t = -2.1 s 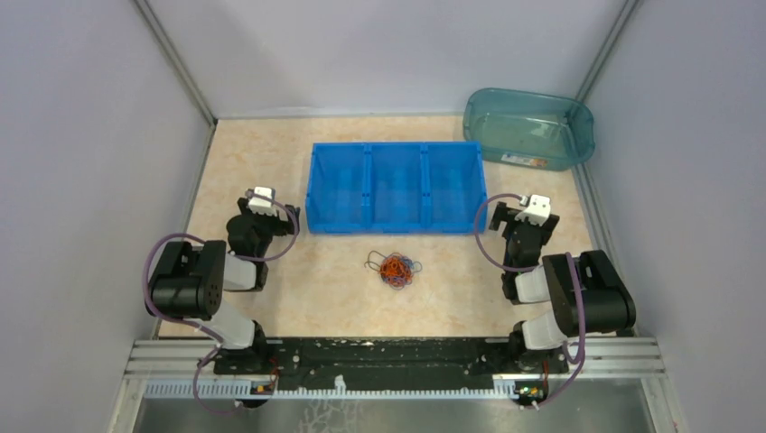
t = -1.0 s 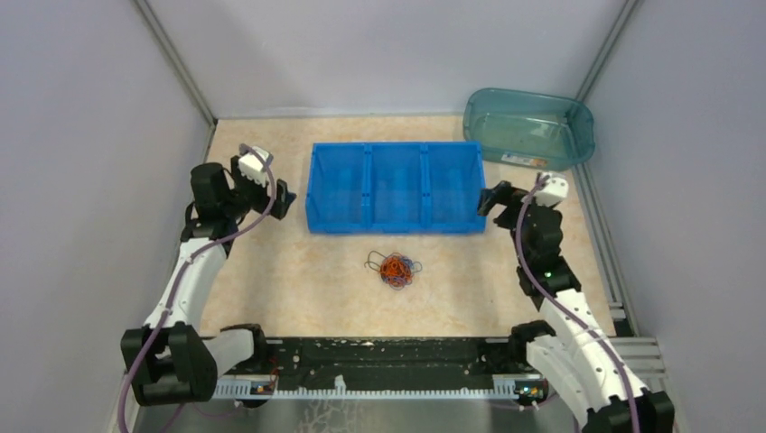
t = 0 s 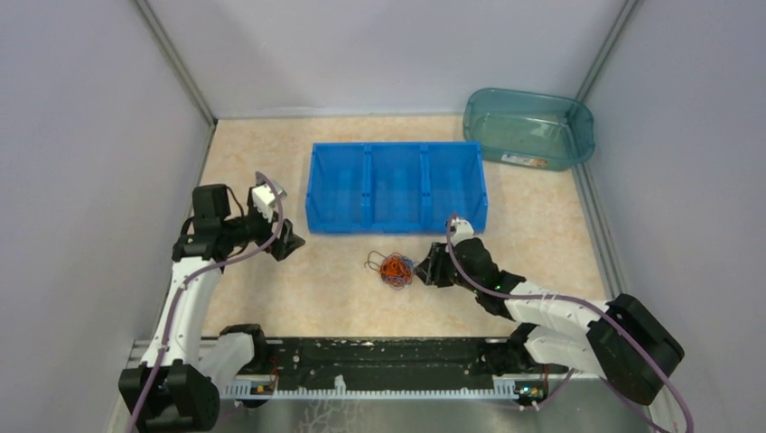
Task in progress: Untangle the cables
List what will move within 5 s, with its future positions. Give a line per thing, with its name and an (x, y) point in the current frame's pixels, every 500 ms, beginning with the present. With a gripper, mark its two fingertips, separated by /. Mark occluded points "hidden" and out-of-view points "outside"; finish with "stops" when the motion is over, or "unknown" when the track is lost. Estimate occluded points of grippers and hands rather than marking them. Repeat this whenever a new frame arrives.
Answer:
tangled cable bundle: (395, 269) (395, 269) (399, 266) (376, 270) (345, 277) (335, 277) (333, 273) (335, 267) (342, 269) (369, 280) (344, 279)
orange cable: (395, 270) (395, 270) (398, 269) (375, 274) (344, 283) (335, 283) (333, 277) (336, 269) (342, 269) (363, 276) (343, 278)
robot's left gripper: (283, 219)/(304, 240) (282, 216)/(303, 239) (283, 217)/(303, 242) (291, 224)/(307, 255) (303, 241)/(313, 275) (316, 251)/(320, 280) (323, 269)/(323, 270) (323, 260)/(323, 260) (324, 261)/(324, 261) (322, 248)/(324, 277) (325, 255)/(326, 283)
robot's right gripper: (414, 270)/(424, 269) (414, 272)/(417, 272) (414, 256)/(414, 256) (373, 257)/(374, 257) (338, 265)/(338, 264) (319, 263)/(319, 263) (321, 263)/(321, 262) (350, 277)/(362, 261) (348, 272)/(349, 270) (368, 266)/(368, 265) (355, 275)/(356, 275)

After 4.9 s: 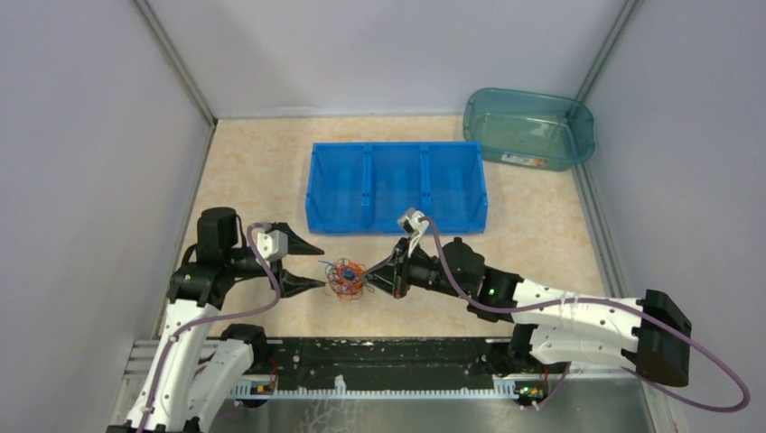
tangled cable bundle: (346, 279) (338, 281) (342, 296) (340, 295) (335, 294) (335, 296) (328, 295) (328, 289) (329, 276) stops
orange cable: (346, 278) (336, 280) (336, 293) (335, 293) (333, 295) (332, 296) (326, 293) (326, 286) (328, 274) stops
robot's left gripper: (325, 254)/(326, 282) (325, 259)/(326, 283) (329, 263)/(328, 283) (329, 274)/(328, 284) (327, 260)/(323, 289) (327, 265)/(326, 285) (329, 267)/(328, 281) (326, 270)/(326, 270) (325, 256)/(325, 256) (325, 264)/(325, 264) (325, 265)/(325, 265)
robot's right gripper: (360, 275)/(361, 275) (343, 275)/(343, 275) (333, 285)/(333, 284) (333, 284)/(334, 283) (335, 284)/(335, 283) (334, 287)/(335, 286) (328, 284)/(329, 283) (328, 283)/(329, 283) (336, 285)/(341, 274) (344, 264)/(354, 248) (323, 275)/(335, 251)

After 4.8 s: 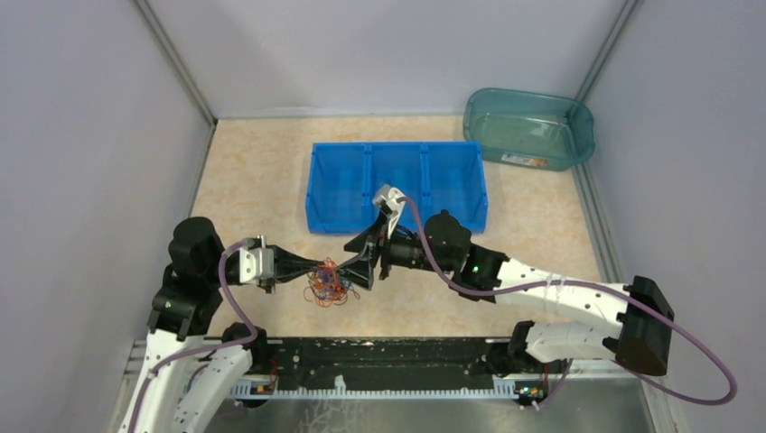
tangled cable bundle: (329, 285) (326, 274) (337, 265) (328, 293) (335, 305) (346, 297) (333, 310) (339, 302) (334, 311) (340, 302) (347, 302)
orange cable: (327, 281) (325, 272) (331, 264) (326, 260) (329, 262) (335, 267) (329, 274) (331, 272) (329, 275) (331, 271) (342, 263)
robot's left gripper: (325, 266)/(325, 266) (325, 262)/(325, 262) (324, 257)/(324, 257) (318, 251)/(318, 251) (317, 239)/(317, 239) (322, 244)/(322, 244) (323, 248)/(323, 248) (323, 250)/(323, 250) (323, 250)/(323, 250) (323, 251)/(323, 251) (325, 236)/(325, 269)
robot's right gripper: (331, 270)/(343, 247) (317, 267)/(335, 243) (329, 250)/(350, 233) (357, 261)/(379, 250) (385, 263)/(406, 256) (350, 256)/(373, 225) (330, 267)/(344, 238) (342, 269)/(358, 234) (333, 277)/(347, 240) (338, 240)/(339, 238) (356, 217)/(357, 216)

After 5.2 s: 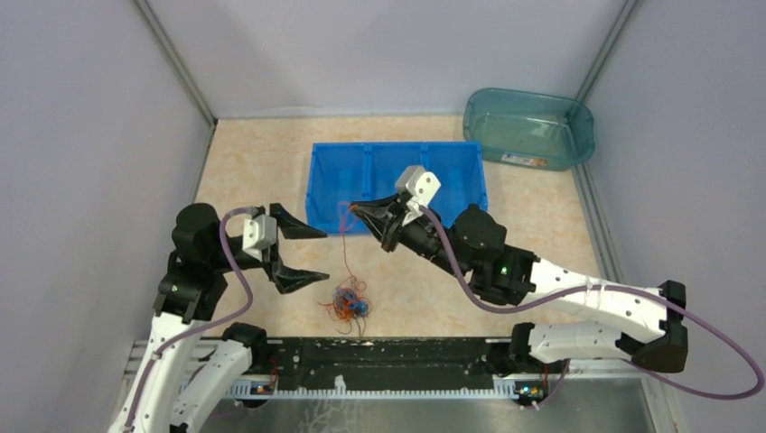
tangled cable bundle: (349, 306) (348, 304) (348, 304) (341, 288) (344, 290) (345, 286) (376, 294) (384, 297) stops
orange cable: (348, 258) (331, 248) (333, 245) (334, 253) (331, 247) (323, 235) (316, 206) (218, 115) (241, 129) (338, 161) (319, 139)
robot's left gripper: (327, 237)/(329, 274) (345, 246)/(343, 270) (341, 253)/(341, 253) (337, 224)/(337, 224) (330, 219)/(330, 219) (313, 202)/(313, 202) (286, 141)/(286, 141) (156, 22)/(156, 22) (216, 43)/(216, 43) (307, 96)/(307, 96) (316, 92)/(316, 92)
robot's right gripper: (349, 205)/(350, 204) (314, 193)/(315, 192) (326, 206)/(337, 192) (346, 274)/(365, 237) (316, 267)/(330, 244) (329, 270)/(341, 256) (360, 279)/(375, 267) (376, 287)/(394, 275) (374, 278)/(397, 263) (373, 259)/(398, 243) (382, 255)/(407, 240)

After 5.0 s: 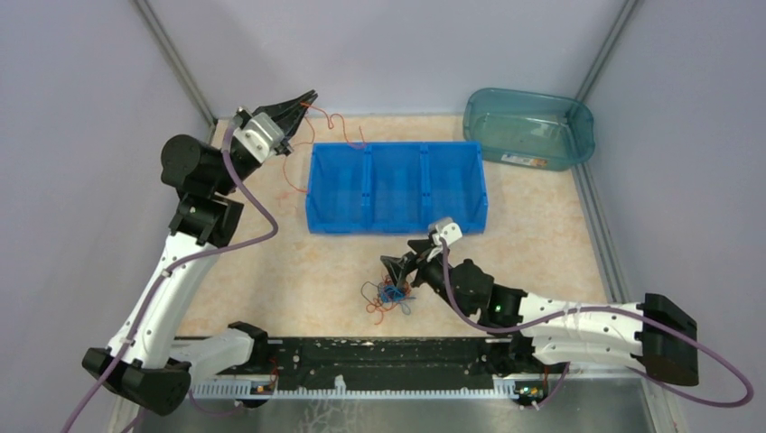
orange cable: (318, 139) (351, 152) (348, 139) (328, 109) (333, 135) (337, 154) (338, 175) (341, 191) (345, 202) stops
robot's left gripper: (316, 92)/(316, 92) (322, 92)/(322, 92) (327, 78)/(327, 78) (318, 41)/(318, 41) (332, 76)/(332, 76) (332, 104)/(332, 104) (324, 147)/(324, 147) (323, 150)/(335, 173) (324, 144)/(341, 171) (337, 209)/(343, 242) (362, 253)/(365, 283)
robot's right gripper: (382, 255)/(408, 240) (386, 256)/(412, 241) (390, 255)/(416, 241) (389, 255)/(415, 242) (389, 255)/(415, 242) (391, 256)/(417, 243) (392, 257)/(417, 244) (392, 258)/(418, 245) (393, 264)/(418, 250) (399, 286)/(418, 276) (398, 288)/(407, 283)

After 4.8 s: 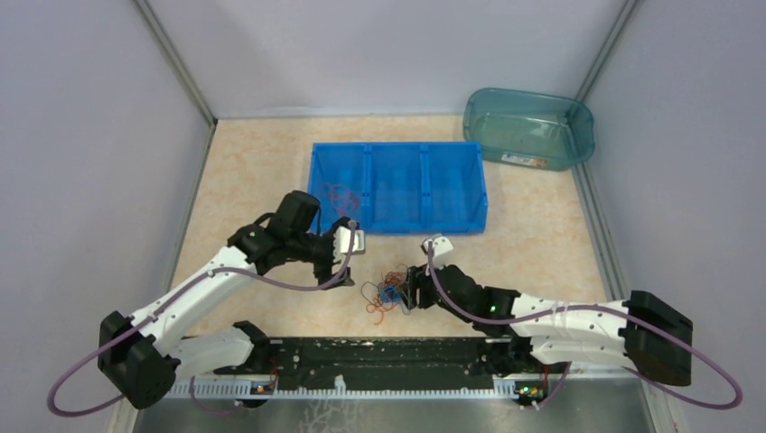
tangled cable bundle: (387, 295) (387, 295) (387, 295) (387, 295) (387, 295) (386, 284) (378, 279) (374, 282) (358, 276) (374, 280) (372, 276)
robot's left gripper: (353, 251)/(354, 282) (372, 260)/(379, 279) (380, 268)/(387, 279) (384, 271)/(390, 281) (382, 277)/(387, 285) (385, 272)/(385, 272) (384, 254)/(384, 254) (378, 263)/(378, 263) (380, 262)/(380, 262) (374, 261)/(374, 261) (373, 258)/(373, 258)
robot's right gripper: (396, 287)/(412, 279) (402, 288)/(405, 287) (404, 294)/(405, 293) (404, 296)/(406, 295) (404, 295)/(406, 294) (406, 295)/(408, 294) (405, 267)/(412, 263) (385, 269)/(403, 255) (374, 269)/(388, 258) (394, 281)/(415, 261) (388, 300)/(410, 278)

